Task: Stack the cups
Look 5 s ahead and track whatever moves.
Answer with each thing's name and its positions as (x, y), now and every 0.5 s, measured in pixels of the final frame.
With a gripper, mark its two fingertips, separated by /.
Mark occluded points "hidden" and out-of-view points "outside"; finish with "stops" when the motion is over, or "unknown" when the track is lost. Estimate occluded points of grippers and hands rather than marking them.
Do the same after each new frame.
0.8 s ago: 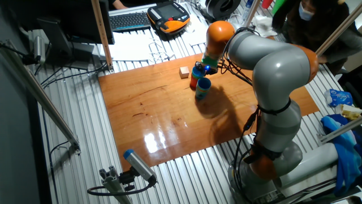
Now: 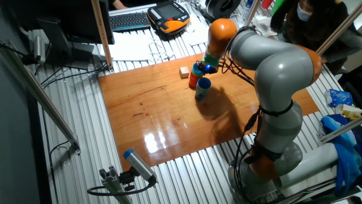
red, green and blue nested cups: (196, 76) (195, 76) (195, 77) (196, 78) (196, 78) (196, 77) (195, 76) (197, 71) (201, 66) (205, 64) (208, 66)
gripper: (202, 73)/(203, 74) (200, 74)/(201, 75) (199, 74)/(202, 75) (197, 74)/(203, 76) (197, 74)/(204, 77) (197, 76)/(203, 78) (199, 76)/(200, 77) (201, 73)/(202, 73) (205, 68)/(206, 69) (211, 65)/(212, 65) (213, 67)/(214, 67)

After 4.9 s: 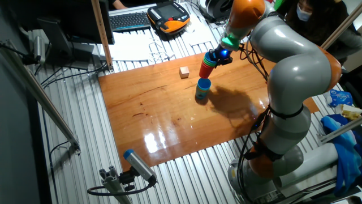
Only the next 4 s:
red, green and blue nested cups: (208, 65) (208, 68) (208, 71) (207, 75) (205, 79) (205, 83) stops
gripper: (212, 66)/(213, 67) (213, 69)/(215, 69) (213, 72)/(214, 72) (211, 75)/(213, 75) (209, 79)/(210, 79) (207, 78)/(211, 79) (207, 73)/(215, 75) (213, 67)/(220, 68) (220, 64)/(220, 64)

